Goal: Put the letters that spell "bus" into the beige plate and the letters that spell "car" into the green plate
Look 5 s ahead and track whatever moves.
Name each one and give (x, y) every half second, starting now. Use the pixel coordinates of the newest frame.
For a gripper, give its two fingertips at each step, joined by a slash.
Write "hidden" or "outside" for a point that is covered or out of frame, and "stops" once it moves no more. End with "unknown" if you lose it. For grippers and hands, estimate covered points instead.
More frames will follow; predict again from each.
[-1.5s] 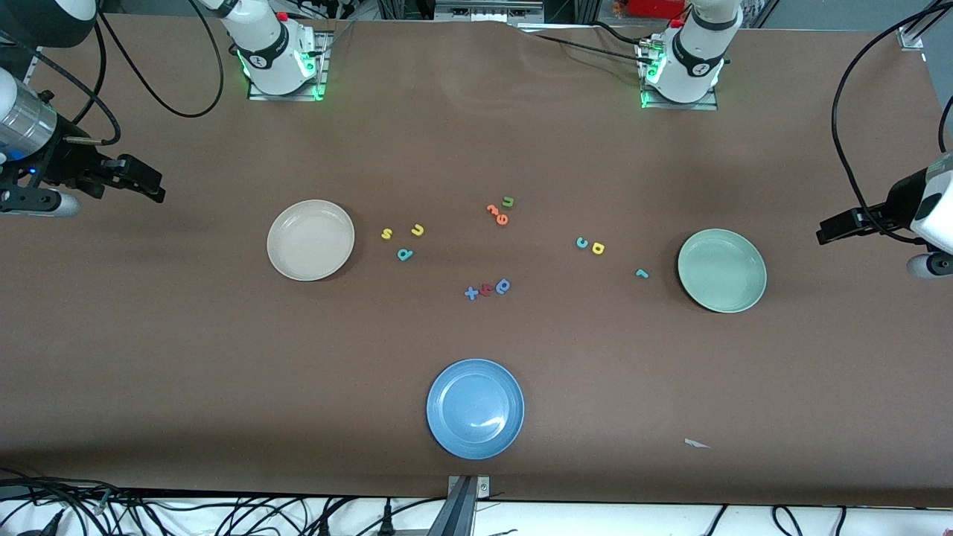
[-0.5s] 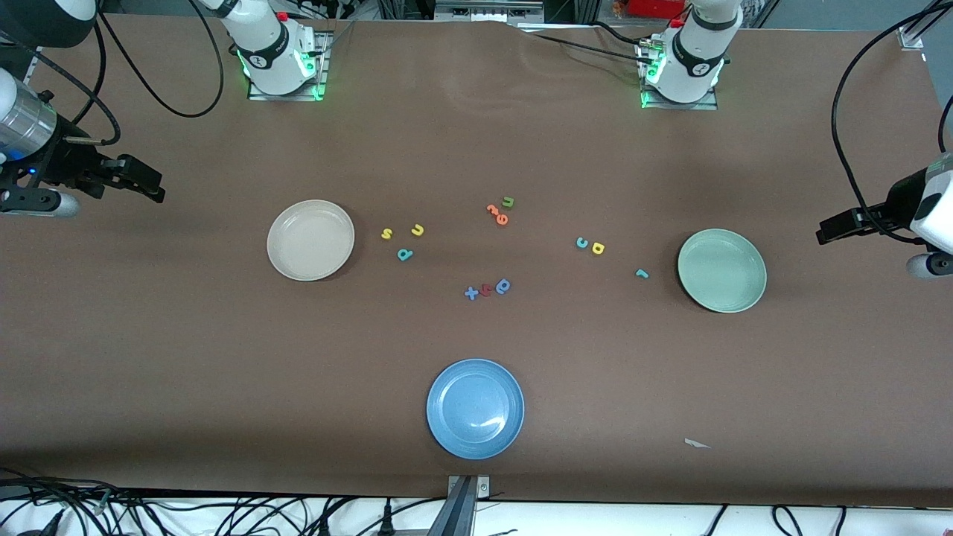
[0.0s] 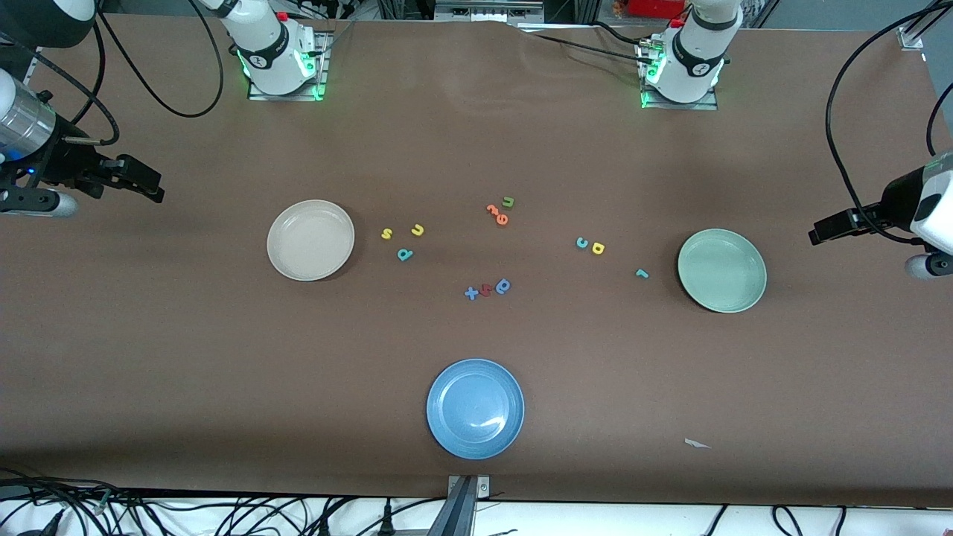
robot's left gripper: (811, 238)/(863, 228) (810, 235)/(863, 225) (821, 236)/(875, 225) (821, 236)/(876, 225) (821, 236)/(876, 224) (821, 236)/(876, 224) (821, 236)/(876, 224) (821, 236)/(876, 224) (821, 237)/(874, 223) (792, 250)/(836, 223) (758, 282)/(785, 243)
robot's right gripper: (103, 193)/(159, 198) (102, 193)/(157, 198) (101, 193)/(156, 198) (101, 193)/(156, 198) (101, 193)/(156, 198) (101, 193)/(156, 198) (101, 193)/(156, 198) (101, 193)/(156, 198) (101, 193)/(156, 198) (105, 191)/(161, 195) (189, 202)/(243, 198)

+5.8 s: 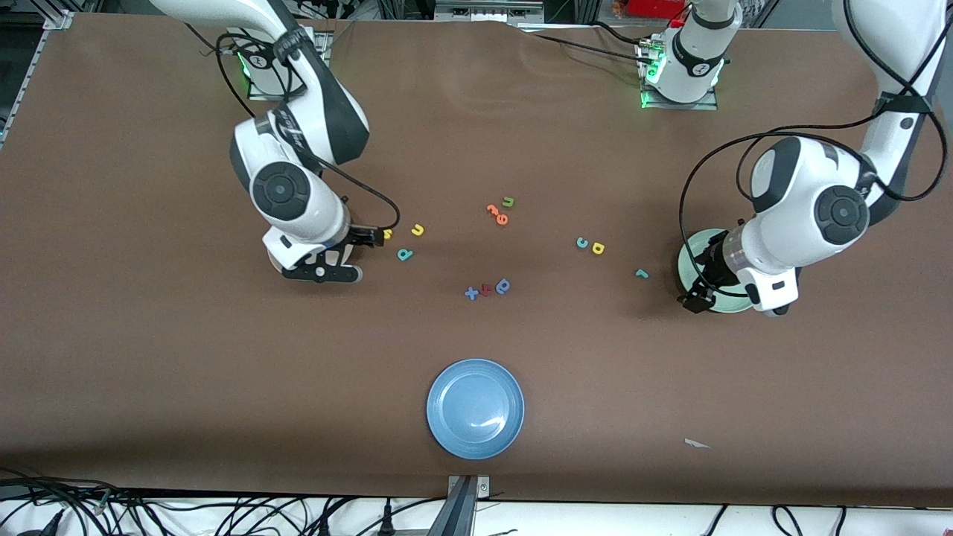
robot's left gripper: (681, 299)/(696, 263) (656, 289)/(670, 257) (643, 290)/(657, 260) (637, 286)/(648, 261) (638, 280)/(645, 266) (642, 276)/(643, 272) (644, 275)/(644, 275) (643, 282)/(649, 269) stops
robot's right gripper: (326, 240)/(370, 244) (371, 243)/(405, 259) (400, 242)/(421, 260) (397, 245)/(416, 262) (397, 252)/(408, 263) (399, 256)/(407, 263) (345, 253)/(354, 259) (308, 241)/(318, 246) (304, 232)/(335, 247) (354, 220)/(390, 235) (379, 227)/(400, 235)

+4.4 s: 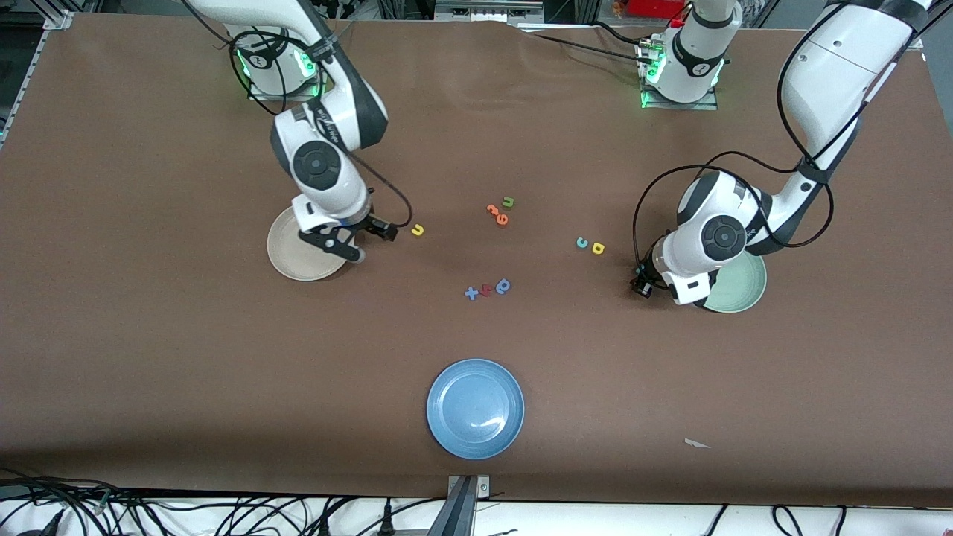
yellow letter s: hidden hidden (386, 234) hidden hidden hidden hidden hidden (313, 219) stops
robot's right gripper: (348, 221)/(384, 236) (379, 226)/(400, 235) (379, 229)/(398, 236) (384, 233)/(391, 236) (349, 230)/(357, 234) (318, 215)/(326, 217) (302, 210)/(333, 219) (353, 213)/(391, 226) (393, 225)/(419, 235) (406, 227)/(422, 235) (408, 228)/(423, 235)

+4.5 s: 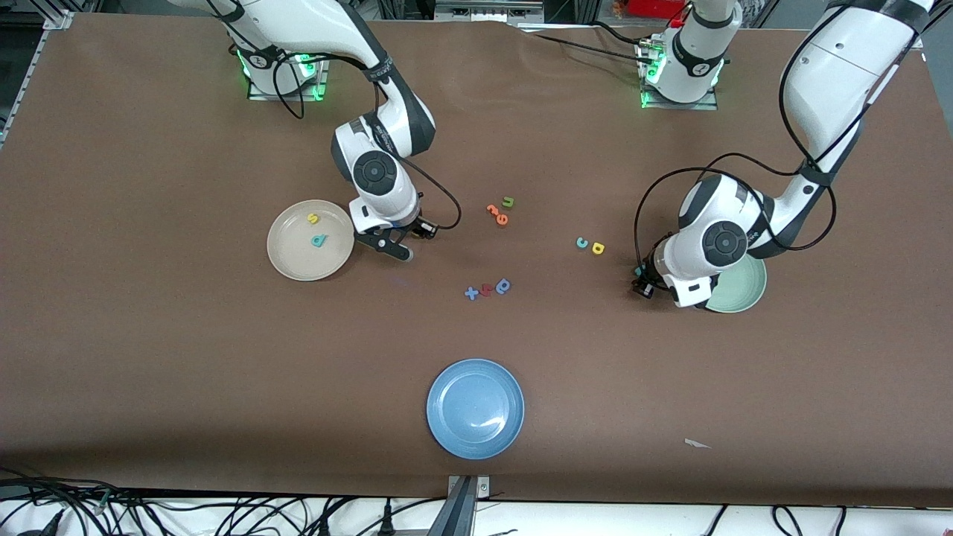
yellow letter u: hidden hidden hidden (399, 238) hidden hidden (296, 249) stops
teal letter r: (642, 272) (642, 272) (642, 272) (642, 272) hidden hidden hidden hidden hidden (710, 275) hidden
robot's left gripper: (637, 282)/(647, 262) (641, 283)/(650, 262) (638, 279)/(647, 260) (638, 278)/(647, 260) (635, 277)/(645, 258) (634, 278)/(644, 259) (636, 274)/(642, 264) (653, 281)/(658, 270) (711, 270)/(719, 259) (697, 276)/(720, 249) (622, 274)/(642, 242)
robot's right gripper: (405, 227)/(422, 235) (409, 228)/(423, 235) (413, 229)/(422, 233) (389, 233)/(399, 237) (305, 242)/(316, 244) (283, 242)/(301, 244) (274, 235)/(316, 238) (230, 231)/(281, 234) (177, 239)/(234, 243) (168, 237)/(226, 241) (131, 212)/(191, 213)

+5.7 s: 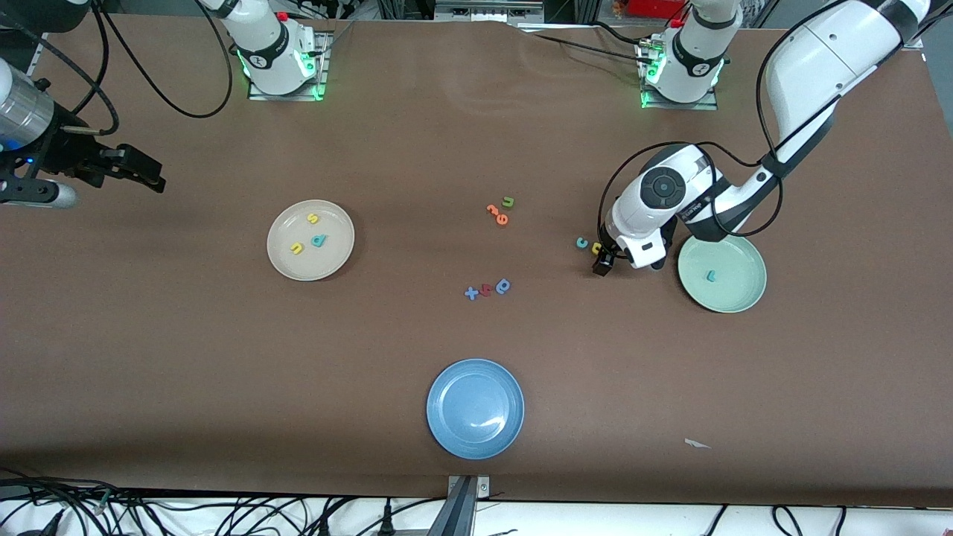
yellow letter a: (597, 247) (597, 247) hidden hidden hidden hidden hidden (694, 265) stops
robot's left gripper: (599, 265)/(610, 233) (599, 265)/(608, 236) (595, 261)/(601, 241) (595, 257)/(598, 247) (634, 275)/(637, 264) (694, 266)/(700, 256) (671, 269)/(688, 242) (596, 252)/(614, 222) (582, 256)/(597, 227) stops

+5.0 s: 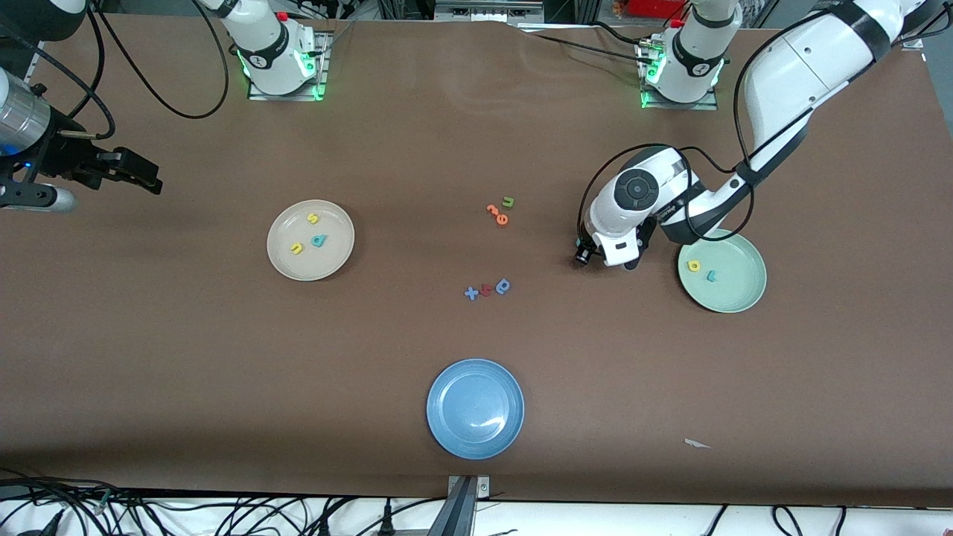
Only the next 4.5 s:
teal letter c: (582, 243) hidden hidden hidden hidden (733, 262) stops
robot's left gripper: (580, 257)/(592, 233) (577, 253)/(587, 235) (581, 252)/(585, 243) (629, 279)/(632, 270) (722, 268)/(727, 260) (736, 268)/(751, 251) (788, 284)/(815, 256) (820, 288)/(859, 256) (836, 285)/(887, 258) (873, 267)/(923, 246)

